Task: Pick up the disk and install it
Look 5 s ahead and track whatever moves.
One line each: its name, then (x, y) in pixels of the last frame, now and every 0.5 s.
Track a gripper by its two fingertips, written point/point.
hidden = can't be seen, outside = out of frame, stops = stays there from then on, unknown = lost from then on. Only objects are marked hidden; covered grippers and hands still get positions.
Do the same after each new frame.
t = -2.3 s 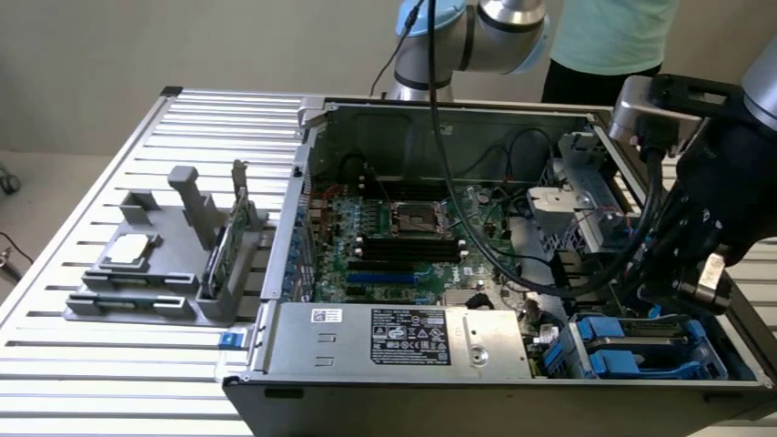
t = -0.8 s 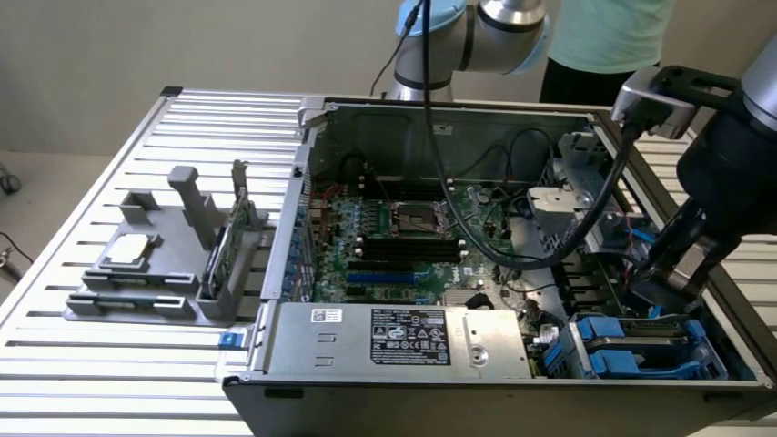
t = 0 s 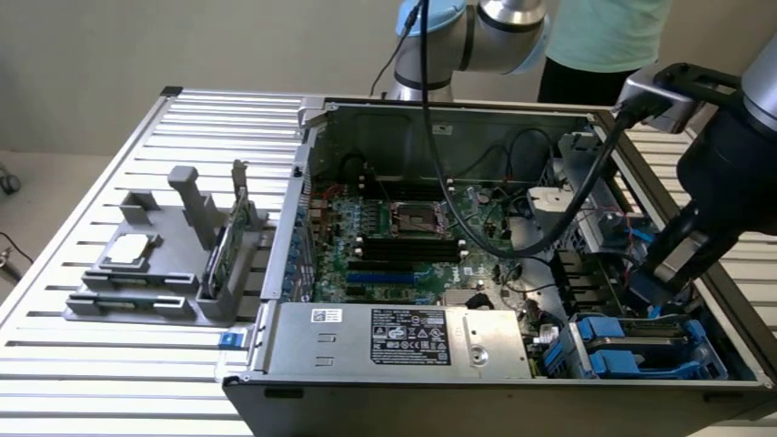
gripper: (637, 299)/(628, 309) (638, 299)/(628, 308) (639, 300)/(627, 308) (640, 301)/(627, 307) (641, 301)/(627, 307) (642, 302)/(627, 306) (643, 302)/(627, 305) (647, 300)/(630, 302) (652, 296)/(635, 298) (658, 292)/(640, 293) (662, 290)/(644, 291)

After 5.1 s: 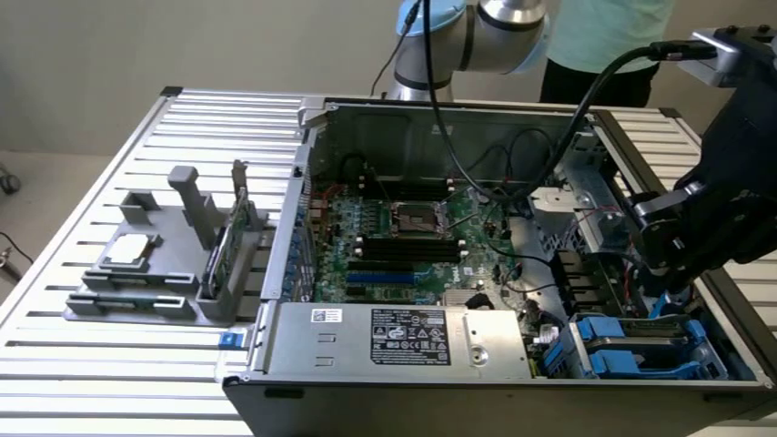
gripper: (662, 290)/(644, 291) (664, 290)/(646, 290) (674, 287)/(656, 288) (688, 285)/(671, 286) (700, 285)/(683, 286) (697, 288)/(679, 287) (693, 290)/(675, 289) (691, 290)/(672, 287) stops

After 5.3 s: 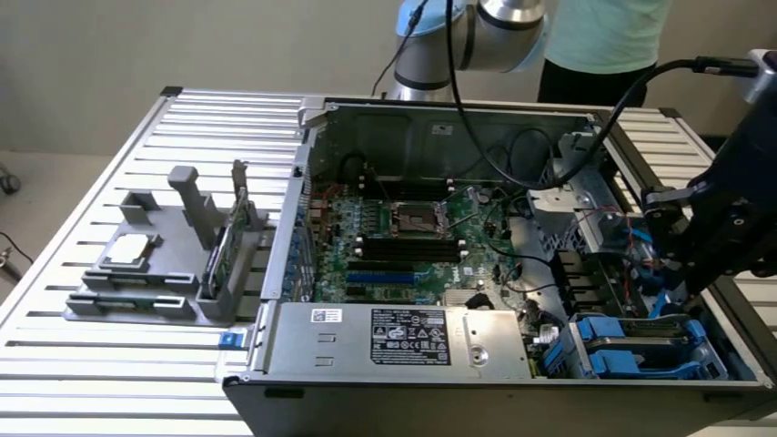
gripper: (683, 290)/(664, 286) (690, 292)/(653, 283) (696, 294)/(645, 282) (699, 298)/(647, 285) (701, 303)/(649, 289) (704, 309)/(652, 294) (700, 320)/(666, 310) (704, 329)/(670, 317) stops

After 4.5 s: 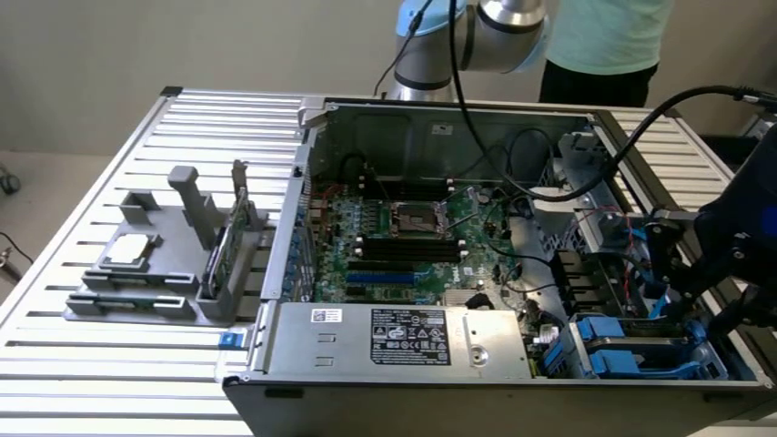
gripper: (703, 335)/(670, 320) (701, 334)/(669, 317) (700, 334)/(668, 316) (700, 336)/(669, 315) (699, 337)/(669, 316) (699, 340)/(670, 317) (696, 339)/(669, 315) (691, 333)/(666, 309) (685, 326)/(663, 301) stops

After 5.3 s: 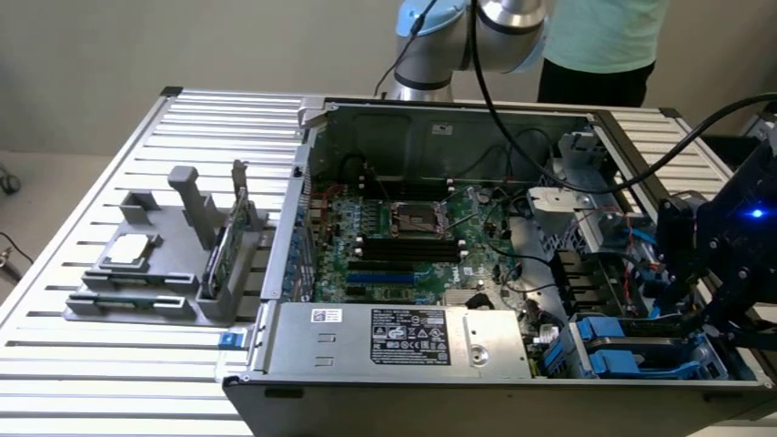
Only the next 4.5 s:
gripper: (683, 333)/(663, 308) (686, 336)/(666, 311) (683, 334)/(664, 308) (681, 334)/(662, 309) (680, 333)/(661, 307) (678, 331)/(661, 306) (671, 323)/(665, 314) (668, 322)/(663, 315) stops

